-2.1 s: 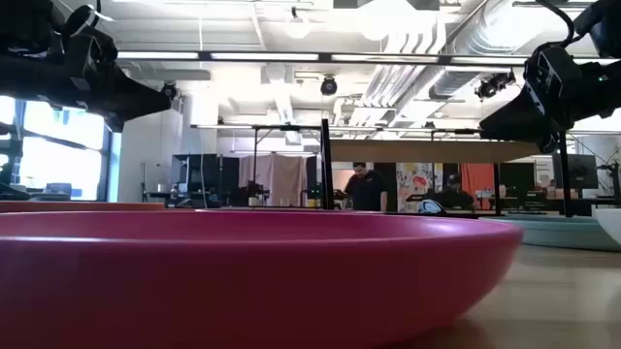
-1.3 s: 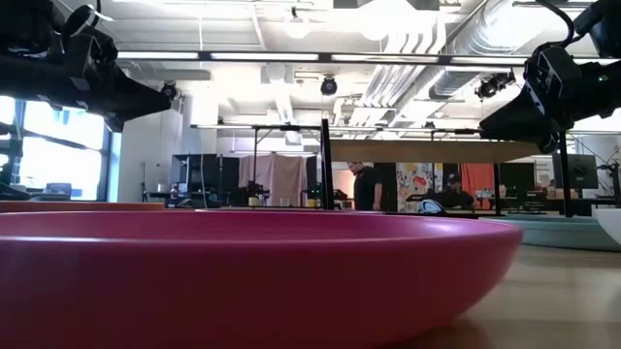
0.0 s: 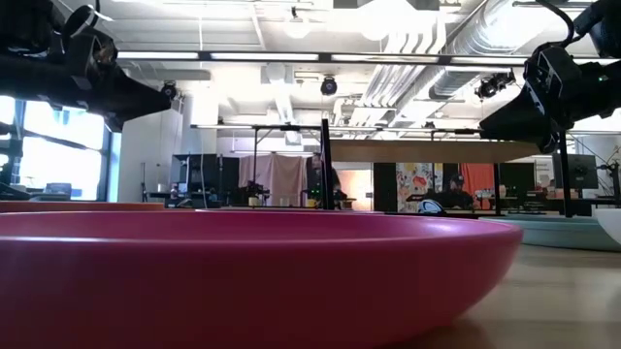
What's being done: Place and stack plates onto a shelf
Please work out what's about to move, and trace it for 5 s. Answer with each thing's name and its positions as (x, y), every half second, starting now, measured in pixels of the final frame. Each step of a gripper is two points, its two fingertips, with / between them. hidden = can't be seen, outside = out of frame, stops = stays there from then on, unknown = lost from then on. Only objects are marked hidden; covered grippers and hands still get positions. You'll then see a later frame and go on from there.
teal plate: (569, 233) (569, 233) (569, 233) (569, 233) (569, 233) (569, 233) (569, 233) (569, 233) (570, 233) (561, 210) (535, 138)
robot's left gripper: (172, 105)/(172, 101) (172, 104)/(172, 99) (174, 77)/(174, 69) (161, 23)/(160, 15) outside (199, 50)/(202, 44) (198, 53)/(201, 47) (198, 53)/(201, 47) (198, 53)/(201, 47) (195, 60)/(198, 55) (195, 60)/(198, 55)
robot's right gripper: (480, 128)/(481, 135) (480, 128)/(481, 135) (480, 126)/(480, 134) (476, 36)/(473, 49) outside/(475, 13) (464, 89)/(475, 100) (489, 161)/(504, 166) (498, 210)/(514, 212) (509, 236)/(517, 236) (521, 210)/(521, 210) (494, 96)/(494, 96)

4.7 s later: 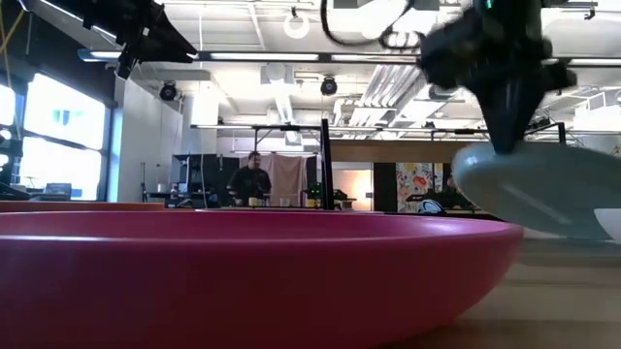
teal plate: (553, 190) (519, 93) (454, 95) (467, 118) (474, 129) (477, 134) stops
robot's left gripper: (195, 60)/(198, 55) (195, 60)/(198, 55) (195, 60)/(198, 54) (195, 60)/(198, 54) (195, 60)/(198, 54) (196, 63)/(199, 57) (214, 85)/(217, 81) (237, 132)/(238, 131) (238, 187)/(236, 189) (236, 211)/(233, 213) (235, 223)/(231, 225)
robot's right gripper: (503, 151)/(503, 151) (477, 62)/(477, 62) (439, 74)/(439, 74) (459, 107)/(459, 107) (469, 126)/(469, 126) (469, 129)/(469, 129) (458, 115)/(459, 114) (423, 53)/(426, 56) (420, 42)/(424, 45) stops

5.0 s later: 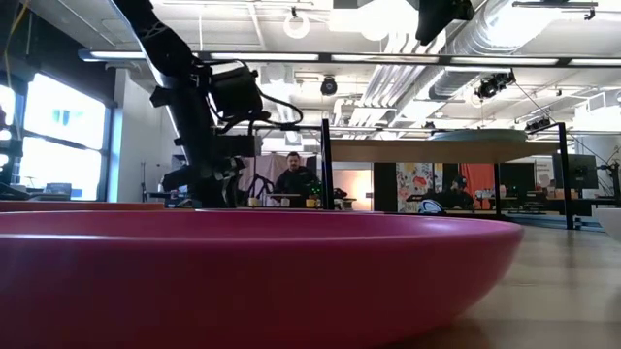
peach plate: hidden hidden (264, 157) (285, 99) (305, 48) (319, 29) (329, 17) (332, 15) (353, 25) (388, 44) (418, 70)
robot's left gripper: (235, 223)/(231, 225) (247, 216)/(247, 216) (256, 163)/(256, 163) (258, 91)/(258, 91) (284, 61)/(284, 61) (290, 50)/(290, 50) (299, 40)/(299, 40) (300, 39)/(298, 42) (293, 35)/(291, 46) (281, 22)/(280, 34) (277, 29)/(278, 40)
robot's right gripper: (420, 41)/(424, 45) (420, 41)/(424, 45) (412, 39)/(417, 43) (407, 37)/(413, 43) (371, 19)/(380, 28) (365, 13)/(374, 23) (366, 19)/(370, 24) (368, 22)/(369, 22) (375, 27)/(375, 27) (426, 40)/(426, 40) (458, 67)/(458, 67)

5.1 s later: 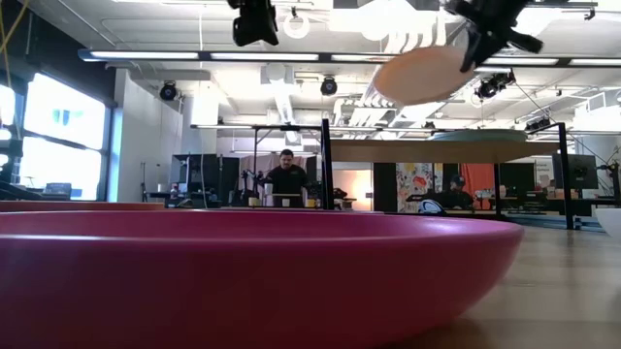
peach plate: (424, 76) (457, 110) (466, 120) (470, 126) (473, 124) (474, 123) (473, 124) (470, 130) stops
robot's left gripper: (276, 32)/(277, 43) (277, 46)/(279, 56) (277, 47)/(279, 56) (277, 47)/(279, 56) (277, 47)/(279, 56) (279, 47)/(280, 57) (279, 47)/(280, 57) (278, 48)/(280, 57) (278, 48)/(280, 57) (282, 52)/(284, 60) (280, 54)/(282, 62)
robot's right gripper: (465, 75)/(465, 75) (495, 112)/(496, 112) (504, 123)/(504, 123) (505, 124)/(511, 127) (504, 116)/(513, 121) (511, 112)/(520, 117) (499, 114)/(512, 120) (495, 111)/(514, 122) (498, 104)/(518, 116) (493, 104)/(511, 116) (490, 110)/(509, 121)

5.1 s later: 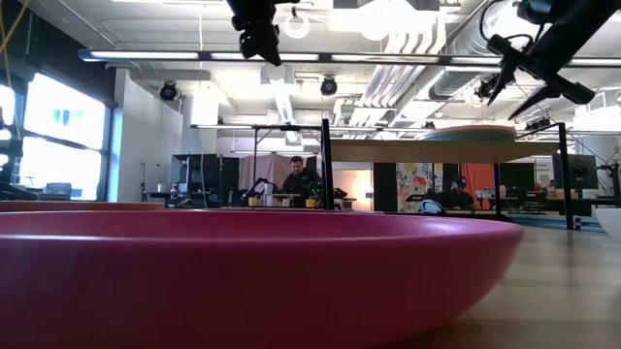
orange plate: (146, 217) (146, 217) (146, 217) (146, 217) (146, 217) (146, 217) (157, 182) (208, 108) (238, 79) (250, 63) (257, 56)
robot's left gripper: (278, 55)/(280, 64) (214, 112)/(217, 119) (174, 172)/(179, 176) (166, 196)/(173, 199) (160, 213)/(166, 217) (158, 219)/(158, 219) (162, 181)/(162, 181) (182, 109)/(182, 109) (200, 84)/(200, 84) (205, 74)/(205, 74) (213, 71)/(213, 71)
robot's right gripper: (488, 106)/(506, 117) (462, 54)/(472, 73) (447, 18)/(452, 41) (446, 17)/(452, 40) (446, 17)/(452, 40) (446, 17)/(452, 40) (434, 3)/(437, 27) outside/(385, 7) outside/(345, 8) (303, 24)/(314, 41) (297, 37)/(308, 51)

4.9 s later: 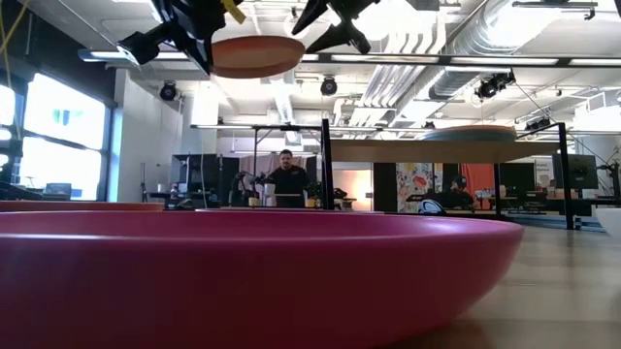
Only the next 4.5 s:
orange plate: (255, 57) (265, 52) (279, 53) (292, 54) (329, 65) (382, 83) (434, 101) (455, 120) (460, 125) (465, 125)
robot's left gripper: (213, 71)/(213, 72) (224, 68)/(224, 69) (229, 70)/(227, 72) (233, 68)/(227, 77) (229, 64)/(228, 72) (228, 69)/(228, 77) (227, 77)/(228, 84) (225, 80)/(227, 87) (227, 84)/(230, 90) (229, 83)/(231, 89)
robot's right gripper: (295, 35)/(307, 51) (302, 47)/(308, 54) (306, 52)/(307, 52) (319, 57)/(320, 57) (388, 56)/(388, 56) (446, 63)/(446, 63) (481, 99)/(481, 99) (495, 118)/(495, 118) (500, 124)/(500, 124) (497, 123)/(506, 127)

